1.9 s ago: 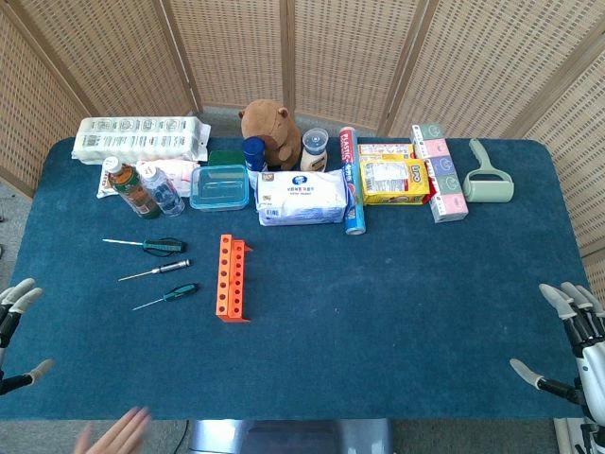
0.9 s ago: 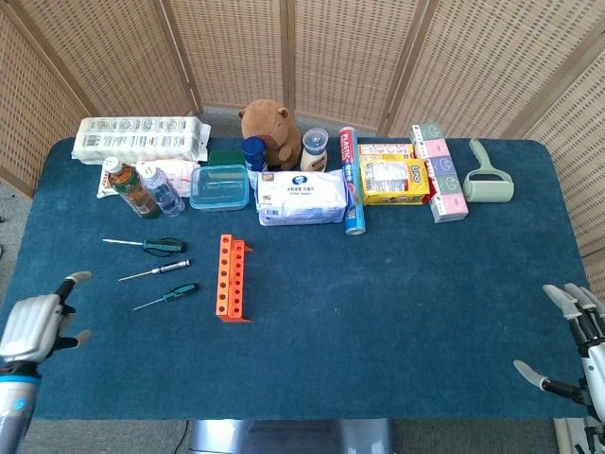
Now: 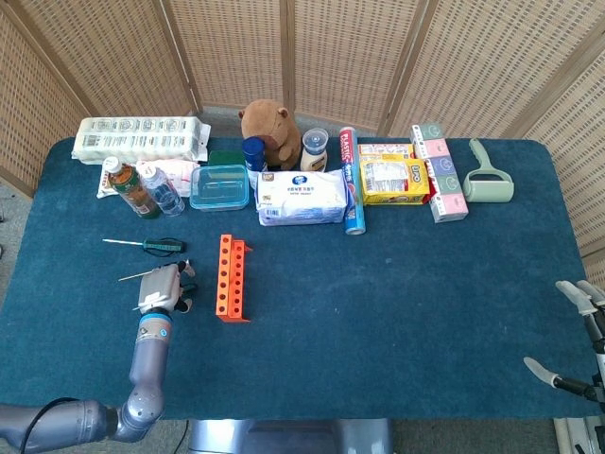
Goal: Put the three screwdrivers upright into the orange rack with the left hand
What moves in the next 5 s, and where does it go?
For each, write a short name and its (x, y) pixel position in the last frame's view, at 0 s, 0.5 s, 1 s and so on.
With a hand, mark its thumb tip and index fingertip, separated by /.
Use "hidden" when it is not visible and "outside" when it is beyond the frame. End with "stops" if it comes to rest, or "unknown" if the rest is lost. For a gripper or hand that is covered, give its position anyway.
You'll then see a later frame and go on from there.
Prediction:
small green-handled screwdriver: (172, 295) (172, 295) (172, 295) (172, 294) (171, 292) (170, 295) (170, 301) (171, 297) (170, 295) (167, 276) (163, 251)
left robot hand: (190, 301)/(194, 274) (186, 302)/(189, 277) (186, 297)/(192, 282) (185, 295)/(189, 280) (182, 291)/(187, 280) (181, 297)/(183, 281) (180, 306)/(181, 280) (184, 303)/(187, 283) (184, 299)/(189, 282) (180, 282)/(186, 265) (175, 257)/(178, 238)

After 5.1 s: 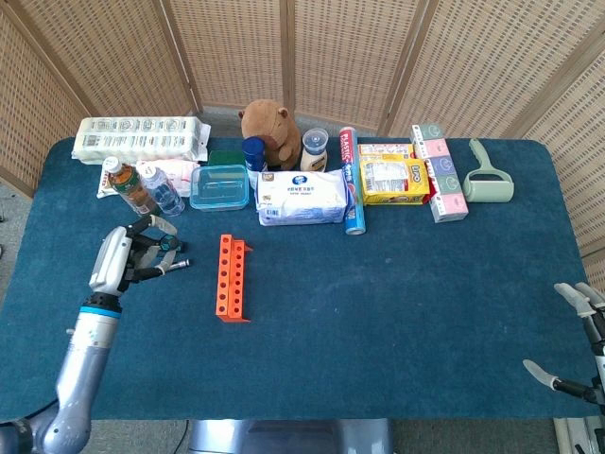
small green-handled screwdriver: (163, 247) (179, 289) (191, 317) (204, 307) (207, 302) (205, 303) (207, 303) (205, 302) (206, 303) (212, 304) (216, 306)
left robot hand: (174, 253)/(176, 233) (177, 299)/(179, 280) (185, 325)/(192, 305) (200, 314)/(207, 294) (204, 309)/(210, 289) (203, 309)/(209, 289) (204, 309)/(210, 289) (202, 308)/(208, 289) (202, 309)/(209, 290) (208, 309)/(215, 290) (210, 311)/(217, 293)

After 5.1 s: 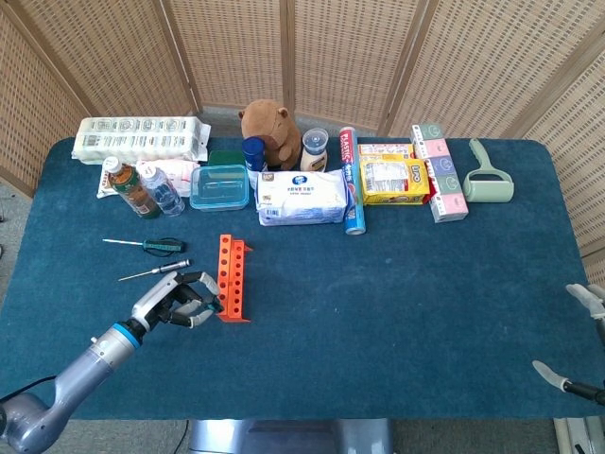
left robot hand: (211, 311)/(217, 293) (211, 306)/(222, 288) (208, 302)/(220, 277) (173, 281)/(184, 255) (157, 277)/(165, 253) (160, 277)/(163, 260) (163, 277)/(164, 258) (165, 280)/(164, 258) (171, 288)/(172, 260) (173, 293)/(175, 259) (176, 296)/(180, 264)

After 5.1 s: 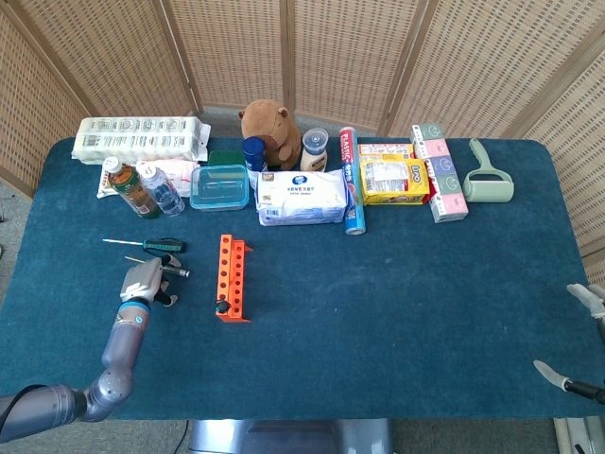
silver and black screwdriver: (163, 267) (163, 268) (163, 268) (163, 268) (163, 268) (163, 270) (163, 269) (156, 258) (157, 259) (165, 266) (187, 280)
left robot hand: (177, 297)/(181, 265) (174, 291)/(179, 265) (170, 283)/(177, 263) (171, 281)/(178, 264) (173, 282)/(180, 267) (171, 282)/(180, 271) (170, 279)/(179, 271) (165, 267)/(174, 258) (160, 267)/(171, 257) (159, 274)/(173, 262) (176, 289)/(191, 276)

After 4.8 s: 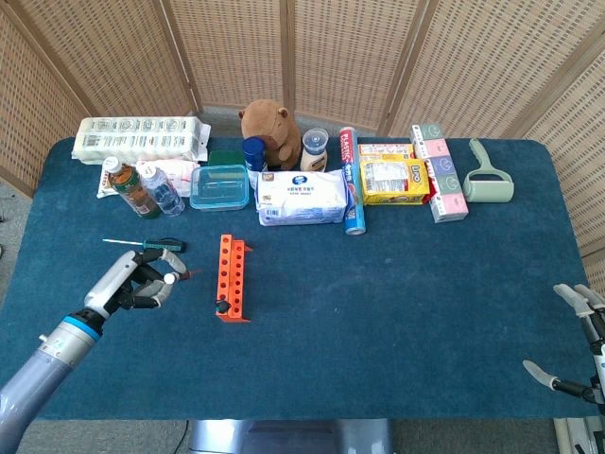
silver and black screwdriver: (180, 276) (198, 286) (203, 290) (204, 288) (207, 282) (214, 278) (217, 278) (220, 282) stops
left robot hand: (169, 286)/(184, 272) (185, 295)/(201, 282) (191, 298)/(206, 285) (193, 294)/(207, 282) (196, 287)/(210, 275) (203, 280)/(216, 270) (207, 280)/(219, 270) (211, 283)/(223, 274) (207, 284)/(219, 274) (206, 285)/(218, 273) (208, 284)/(221, 266)
right robot hand: (524, 360)/(554, 287) (527, 360)/(559, 286) (529, 360)/(562, 285) (529, 359)/(562, 285) (530, 359)/(563, 285) (530, 358)/(564, 283) (532, 358)/(566, 283) stops

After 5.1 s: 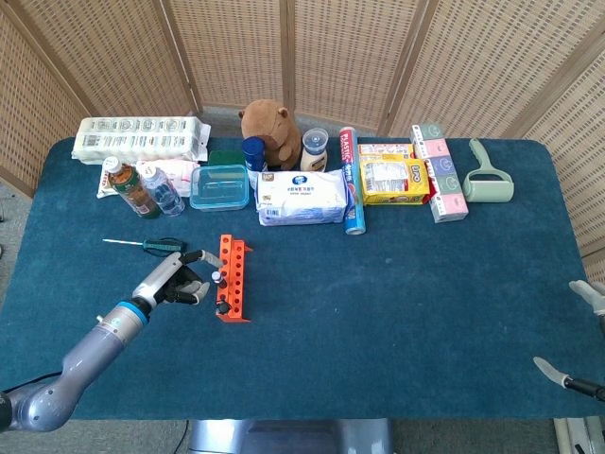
large green-handled screwdriver with black strap: (153, 245) (153, 245) (153, 245) (153, 245) (153, 245) (153, 245) (153, 245) (154, 246) (156, 245) (160, 236) (158, 224)
left robot hand: (208, 284)/(222, 265) (192, 277)/(202, 237) (161, 277)/(168, 230) (145, 264)/(152, 229) (153, 259)/(160, 231) (160, 259)/(167, 235) (164, 259)/(172, 237) (167, 258)/(174, 239) (169, 255)/(177, 239) (174, 246)/(183, 232) (168, 236)/(176, 217)
right robot hand: (534, 358)/(570, 283) (533, 358)/(568, 283) (530, 357)/(563, 282) (527, 353)/(560, 280) (528, 348)/(561, 277) (530, 345)/(564, 275) (530, 343)/(564, 274) (530, 341)/(563, 272) (528, 341)/(560, 272) (526, 341)/(557, 272) (521, 341)/(552, 272)

